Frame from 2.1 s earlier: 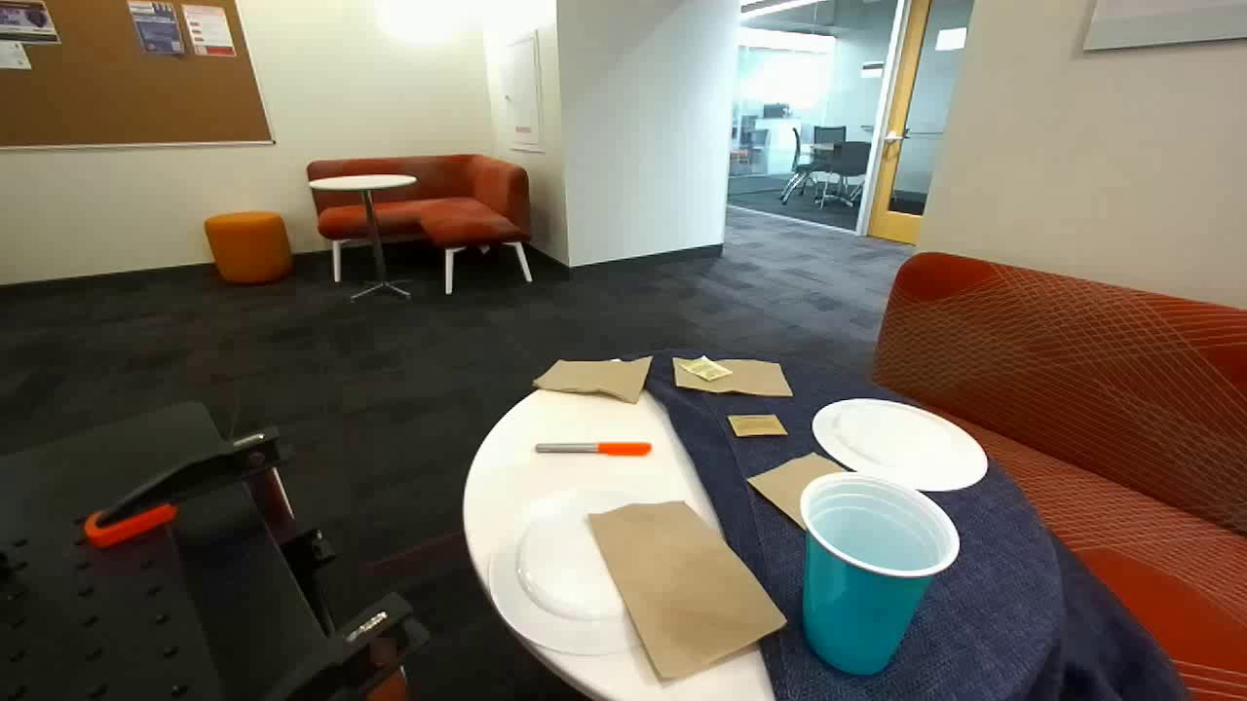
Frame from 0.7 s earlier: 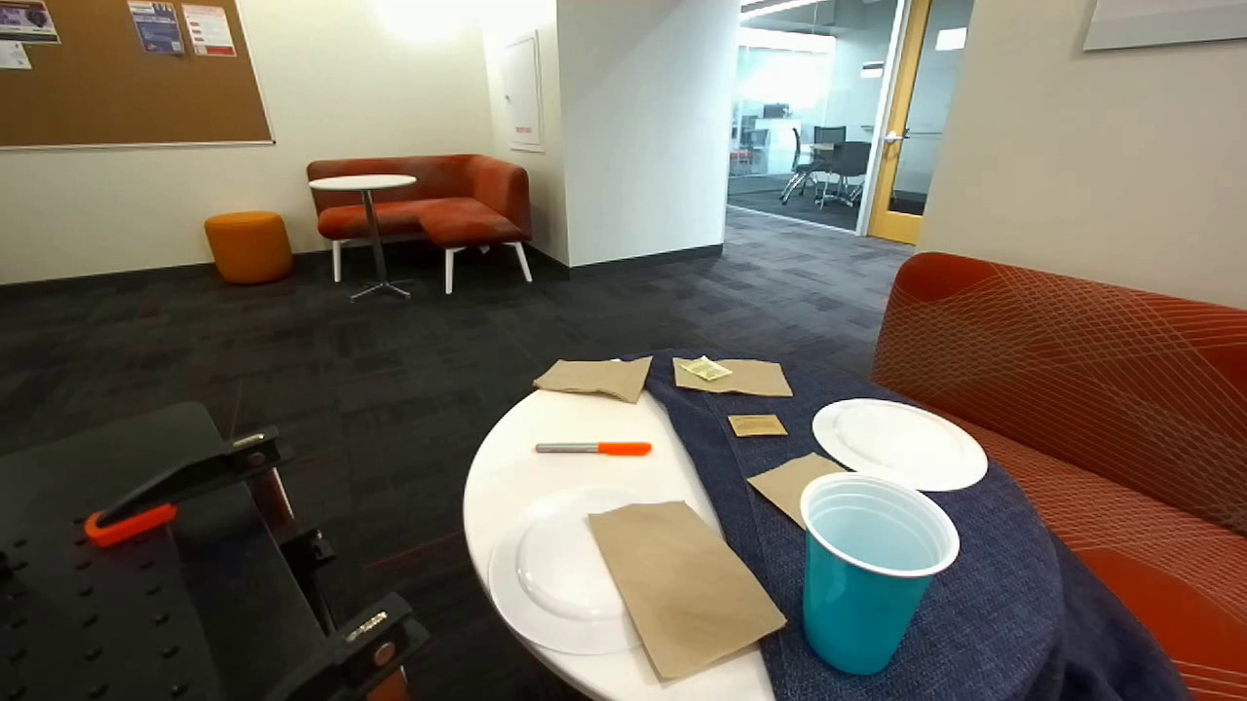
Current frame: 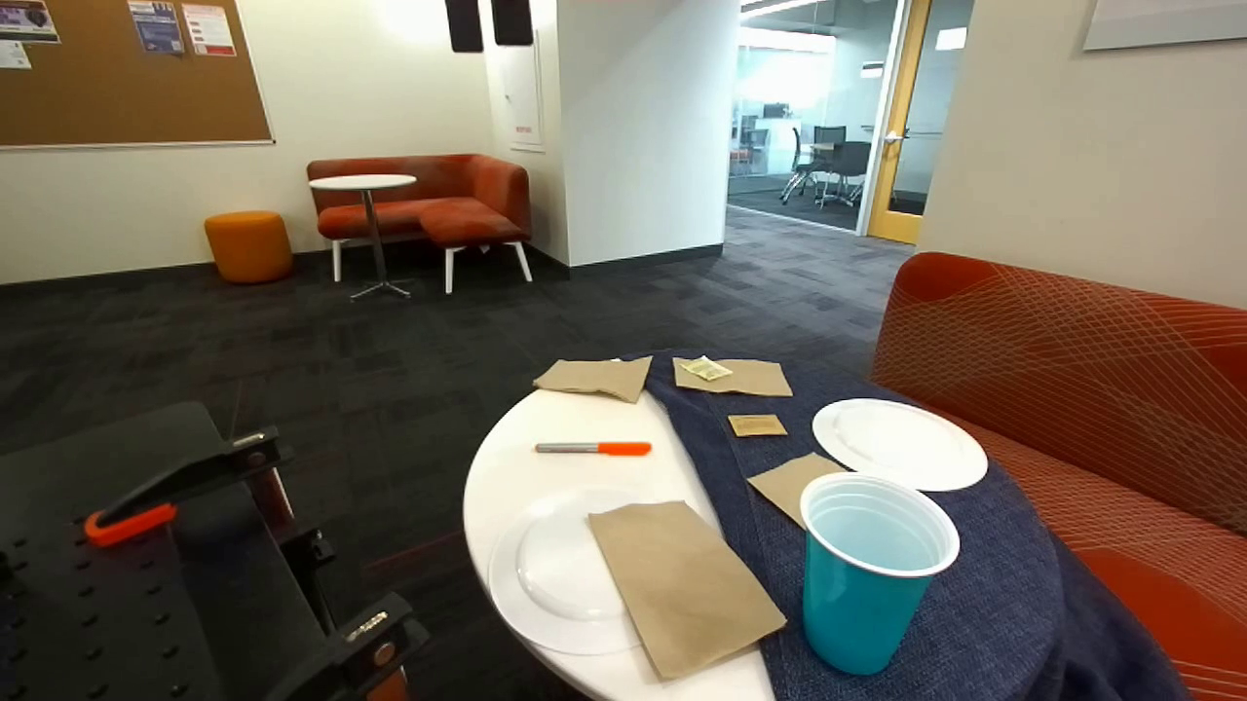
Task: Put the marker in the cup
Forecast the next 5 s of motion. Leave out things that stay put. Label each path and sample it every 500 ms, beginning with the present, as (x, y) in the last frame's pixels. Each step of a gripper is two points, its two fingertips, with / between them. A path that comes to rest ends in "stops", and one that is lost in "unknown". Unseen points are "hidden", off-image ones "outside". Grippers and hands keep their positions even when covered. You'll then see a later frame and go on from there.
gripper: (518, 47)/(473, 52) (503, 139)/(480, 132) (519, 224)/(507, 205) (542, 292)/(539, 268) (548, 347)/(551, 320) (543, 349)/(547, 322) (535, 375)/(544, 341) (542, 413)/(552, 374) (558, 432)/(571, 392) (584, 444)/(598, 403) (594, 460)/(608, 419)

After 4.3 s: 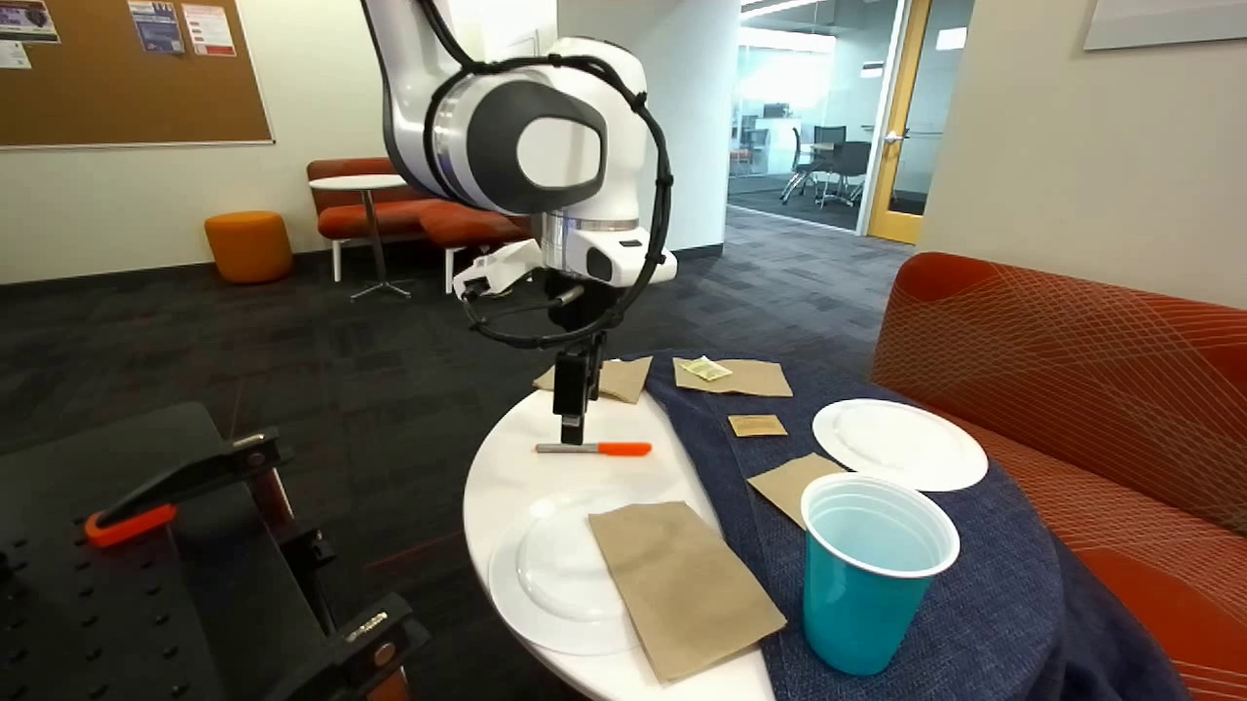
gray marker with orange cap: (594, 448) (594, 448) (594, 448) (594, 447) (591, 435) (588, 424) (587, 393) (597, 330) (613, 282) (625, 256) (638, 231)
gripper: (574, 439)/(588, 399) (590, 451)/(604, 410) (600, 466)/(613, 425) (607, 468)/(615, 436) (614, 454)/(615, 446) (612, 450)/(613, 443) (603, 403)/(604, 397) (618, 339)/(617, 336) (639, 277)/(638, 275) (651, 231)/(647, 231) (655, 231)/(651, 231)

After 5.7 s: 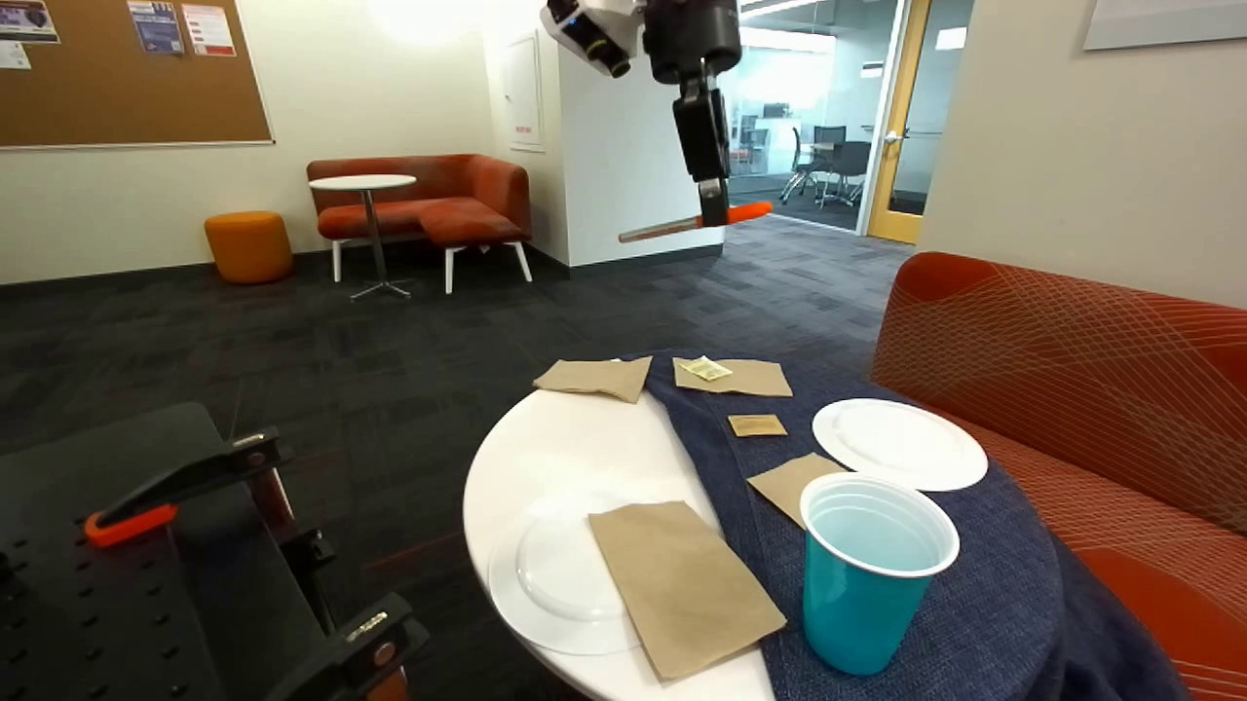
gray marker with orange cap: (698, 222) (724, 217) (751, 212) (800, 188) (864, 151) (908, 157) (942, 210) (949, 274) (931, 331) (932, 377) (950, 422)
gripper: (718, 225)/(720, 224) (748, 221)/(753, 220) (762, 218)/(771, 219) (793, 181)/(807, 183) (871, 140)/(884, 144) (925, 139)/(938, 143) (951, 193)/(968, 194) (959, 271)/(977, 272) (929, 330)/(948, 331) (933, 372)/(952, 372) (955, 420)/(974, 420)

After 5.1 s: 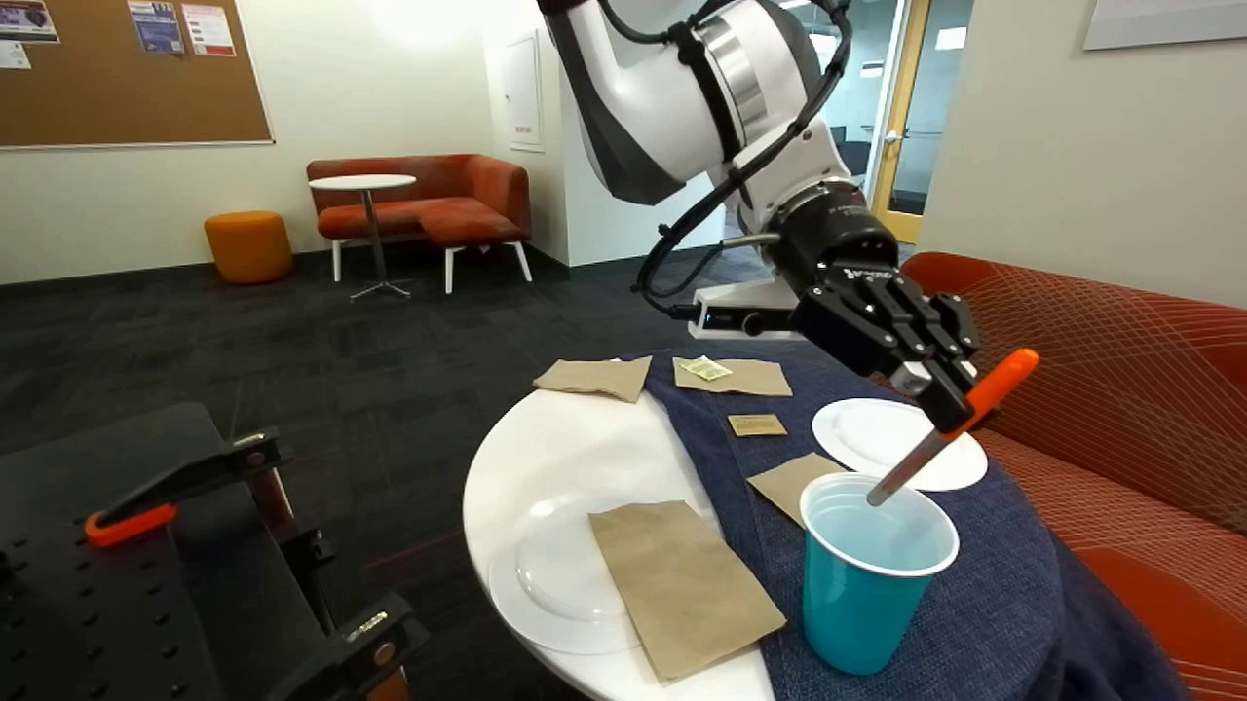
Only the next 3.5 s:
gray marker with orange cap: (953, 428) (943, 462) (933, 491) (915, 523) (892, 558) (868, 593) stops
gripper: (956, 426)/(975, 425) (944, 462)/(962, 461) (938, 489)/(955, 488) (916, 521)/(944, 518) (877, 502)/(966, 490) (886, 411)/(998, 393) (878, 264)/(1010, 248) (868, 98)/(1025, 79)

